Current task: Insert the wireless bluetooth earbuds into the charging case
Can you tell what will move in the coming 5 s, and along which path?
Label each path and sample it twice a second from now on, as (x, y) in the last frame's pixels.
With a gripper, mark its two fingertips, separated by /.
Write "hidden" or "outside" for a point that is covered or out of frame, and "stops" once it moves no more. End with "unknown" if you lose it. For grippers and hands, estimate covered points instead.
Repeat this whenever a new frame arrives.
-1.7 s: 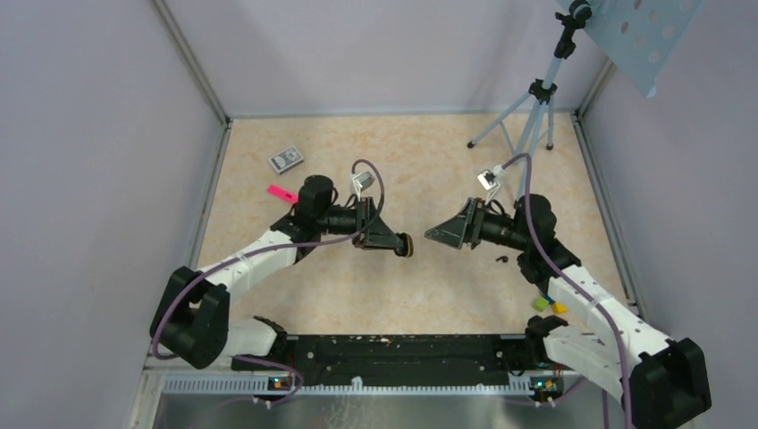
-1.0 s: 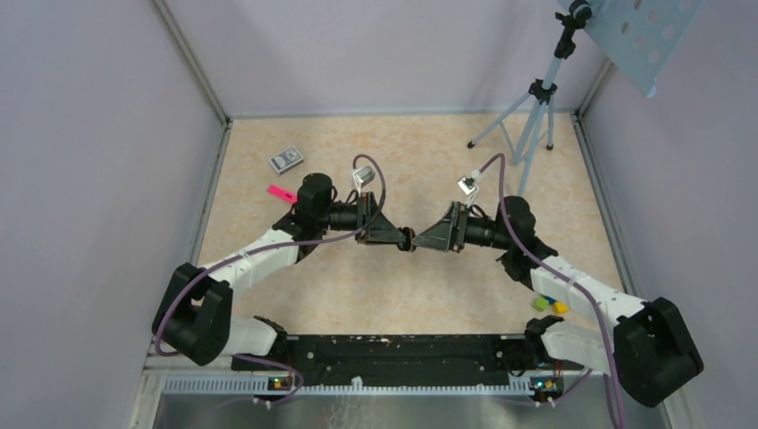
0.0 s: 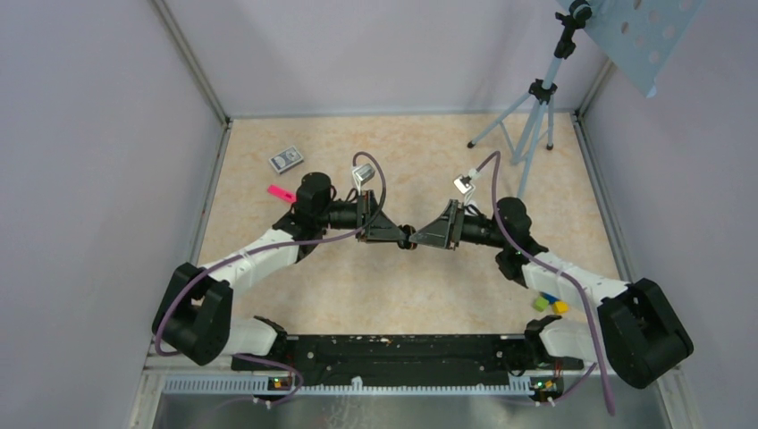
black charging case: (406, 237) (405, 235) (405, 234) (405, 233) (404, 232) (404, 232) (403, 233) (394, 236) (384, 239) stops
robot's left gripper: (404, 237)/(406, 236) (405, 235)/(406, 233) (403, 233)/(407, 228) (400, 236)/(404, 230) (401, 233)/(403, 230) (402, 231)/(403, 229) (402, 231)/(403, 229) (383, 233)/(386, 232) (381, 239)/(384, 238) stops
robot's right gripper: (409, 237)/(411, 238) (409, 237)/(409, 237) (410, 237)/(410, 238) (410, 236)/(410, 237) (410, 234)/(409, 235) (410, 233)/(409, 235) (410, 234)/(410, 235) (431, 211)/(449, 221) (499, 247)/(519, 261) (505, 254)/(515, 262) (500, 254)/(506, 259)

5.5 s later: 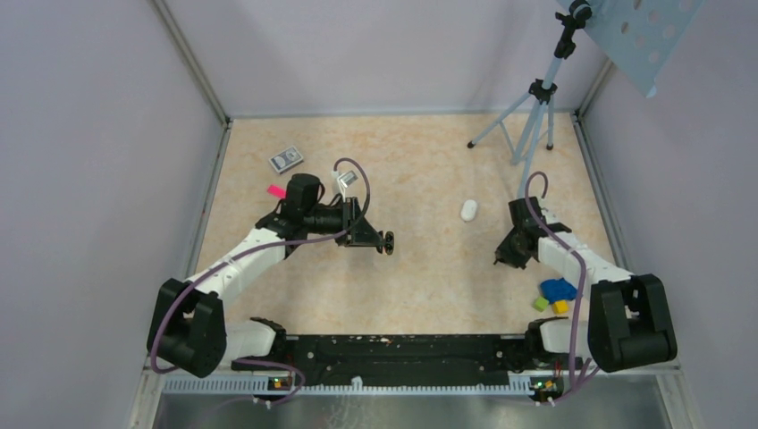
black earbud: (499, 261) (499, 264) (496, 263) (490, 258) (485, 258) (475, 260) (463, 256) (471, 259) (469, 254) (469, 245) (469, 238)
robot's right gripper: (500, 257)/(504, 260) (496, 260)/(507, 267) (499, 262)/(504, 265) (496, 261)/(500, 263) (480, 227)/(483, 228) (472, 255)/(484, 263) (467, 253)/(475, 257) (476, 259)/(481, 261) (474, 253)/(475, 254) (472, 243)/(477, 245) (473, 236)/(479, 238)

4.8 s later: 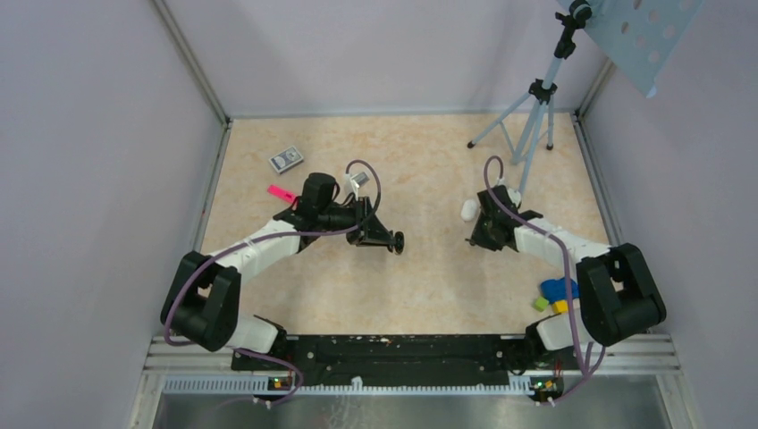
black earbud: (469, 241) (469, 239) (469, 239) (470, 239) (470, 238) (470, 238) (470, 238) (465, 234) (456, 227) (444, 224) (426, 226)
robot's right gripper: (473, 241)/(478, 243) (471, 233)/(477, 234) (470, 241)/(478, 251) (473, 240)/(476, 250) (470, 238)/(471, 246) (470, 235)/(471, 244) (475, 238)/(475, 242) (479, 243)/(480, 245) (475, 227)/(477, 228) (442, 216)/(444, 216) (423, 222)/(425, 222)

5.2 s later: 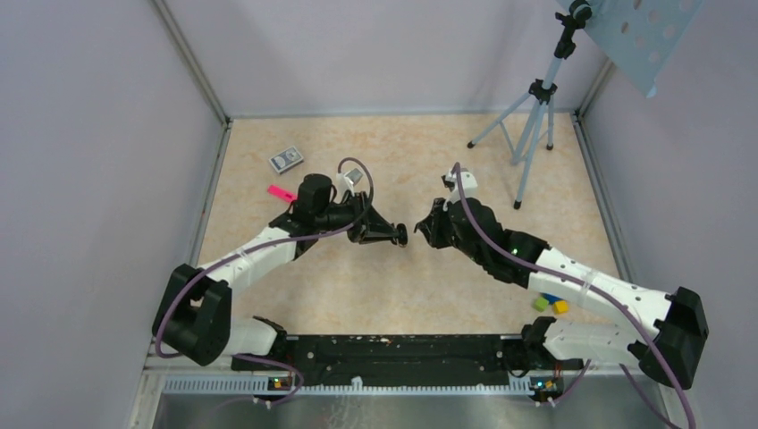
black charging case: (399, 235) (399, 236) (399, 237) (399, 238) (399, 238) (399, 238) (394, 238) (372, 238) (359, 244) stops
black earbud: (417, 228) (412, 225) (406, 222) (405, 223) (404, 224) (405, 226) (408, 240) (403, 244) (400, 245) hidden hidden
robot's left gripper: (395, 235)/(398, 232) (394, 237)/(397, 233) (395, 237)/(398, 233) (395, 237)/(398, 233) (395, 238)/(397, 234) (395, 238)/(397, 234) (395, 238)/(397, 234) (377, 238)/(380, 234) (354, 245)/(357, 241) stops
robot's right gripper: (421, 223)/(422, 223) (414, 220)/(416, 220) (409, 218)/(411, 218) (407, 221)/(409, 220) (407, 221)/(409, 221) (407, 222)/(409, 222) (408, 222)/(408, 222) (420, 229)/(428, 228) (404, 253)/(417, 250) (397, 247)/(409, 243) (399, 244)/(407, 241)

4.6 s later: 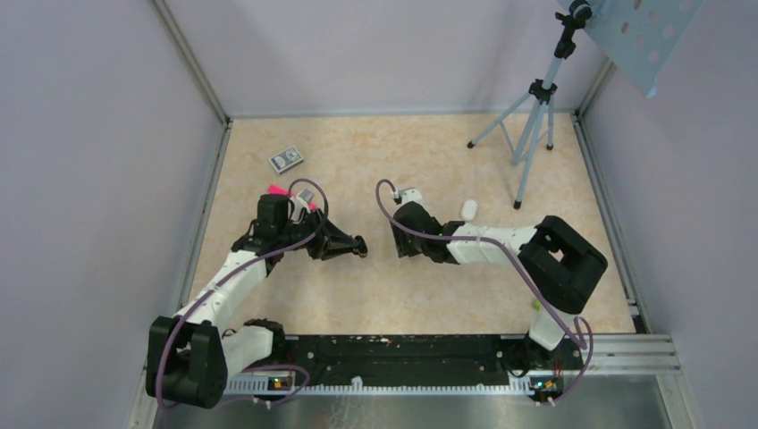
black charging case: (359, 247) (359, 247) (360, 247) (360, 246) (360, 244) (360, 243) (360, 243) (360, 243) (360, 243) (374, 247) (389, 242)
black earbud: hidden hidden (412, 250) (439, 270) (447, 276) hidden hidden hidden (448, 275) (428, 249) (399, 224)
robot's left gripper: (354, 247)/(357, 243) (354, 247)/(357, 243) (354, 247)/(357, 243) (355, 248)/(358, 243) (354, 245)/(357, 240) (355, 244)/(357, 240) (355, 243)/(357, 239) (355, 243)/(357, 239) (355, 243)/(357, 239) (367, 251)/(370, 248) (385, 241)/(388, 237)
robot's right gripper: (397, 246)/(409, 242) (400, 245)/(406, 242) (409, 245)/(413, 244) (422, 268)/(441, 257) (436, 263)/(449, 262) (442, 276)/(455, 269) (443, 280)/(452, 270) (440, 277)/(446, 271) (441, 275)/(444, 271) (422, 244)/(426, 242) (396, 220)/(399, 218)

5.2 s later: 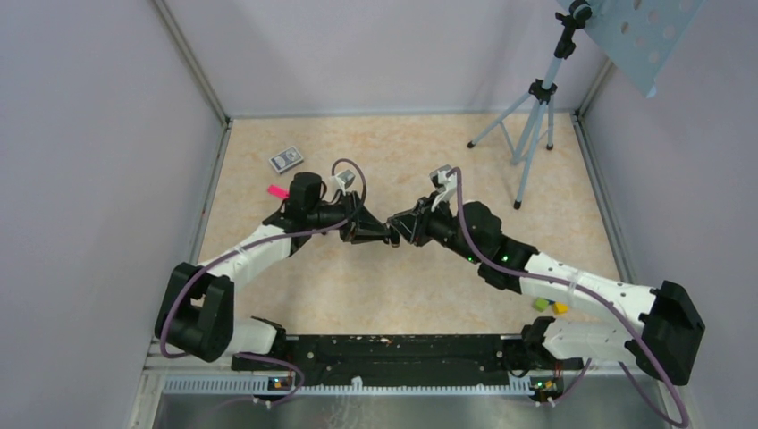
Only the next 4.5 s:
robot's right gripper: (389, 218)/(393, 216) (391, 213)/(395, 212) (389, 213)/(393, 211) (389, 214)/(392, 213) (386, 215)/(389, 214) (384, 215)/(388, 214) (384, 217)/(391, 216) (386, 220)/(398, 217) (397, 201)/(407, 199) (391, 217)/(400, 214)

